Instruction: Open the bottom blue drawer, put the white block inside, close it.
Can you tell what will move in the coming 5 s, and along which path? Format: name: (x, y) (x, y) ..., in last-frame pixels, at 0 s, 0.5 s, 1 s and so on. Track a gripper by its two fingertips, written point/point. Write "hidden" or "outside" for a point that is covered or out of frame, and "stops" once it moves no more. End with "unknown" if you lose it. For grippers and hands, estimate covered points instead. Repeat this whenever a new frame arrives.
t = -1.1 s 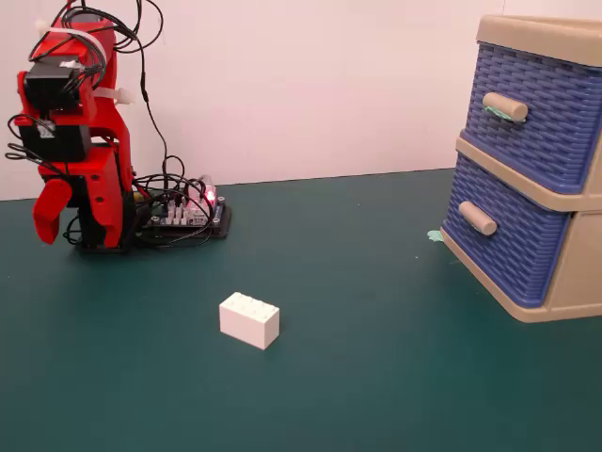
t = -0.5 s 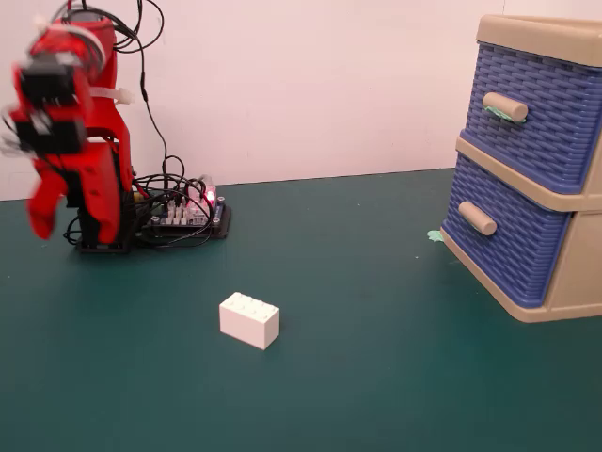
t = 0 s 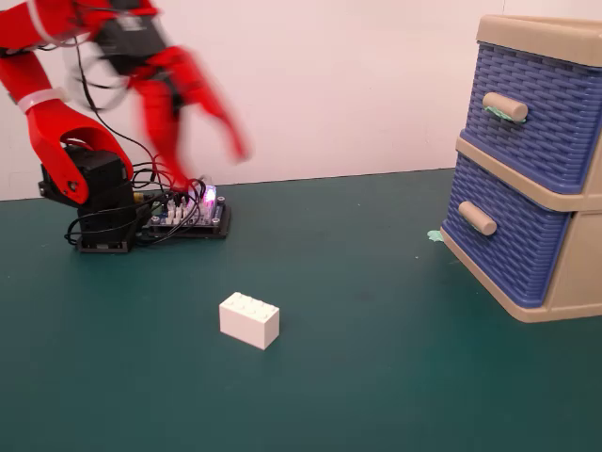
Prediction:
white block: (249, 320) (249, 320) (249, 320) (249, 320) (249, 320) (249, 320) (249, 320) (249, 320) (276, 292) (355, 207) (434, 122)
blue drawer with beige handle: (521, 227) (521, 227) (521, 227) (521, 227) (503, 228) (486, 230) stops
red robot gripper: (245, 157)/(186, 189) (402, 192)/(375, 243) (472, 194)/(454, 241) (489, 210)/(478, 236) (460, 211)/(447, 232) (368, 187)/(351, 207) (301, 153)/(247, 189) (265, 247)/(211, 270) (298, 277)/(251, 306) (375, 194)/(336, 224) (453, 110)/(422, 141)

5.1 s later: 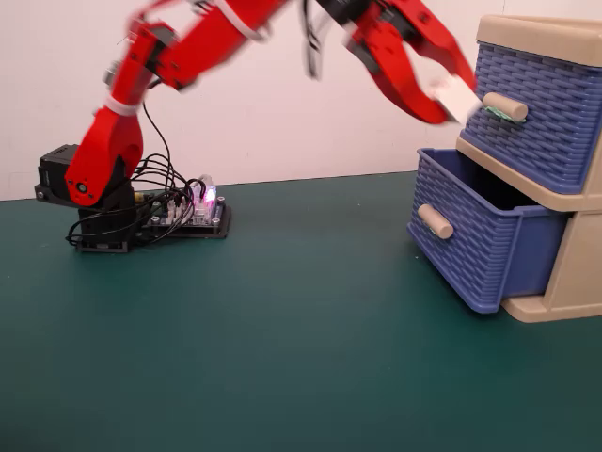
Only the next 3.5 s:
blue drawer with beige handle: (486, 230) (486, 230) (486, 230) (486, 230) (523, 227) stops
red robot gripper: (473, 88)/(445, 120) (446, 79)/(405, 115) (427, 95)/(377, 132) (439, 209)/(392, 231) (486, 204)/(447, 237) (281, 69)/(215, 105) (105, 235)/(39, 234) (107, 250)/(42, 250)

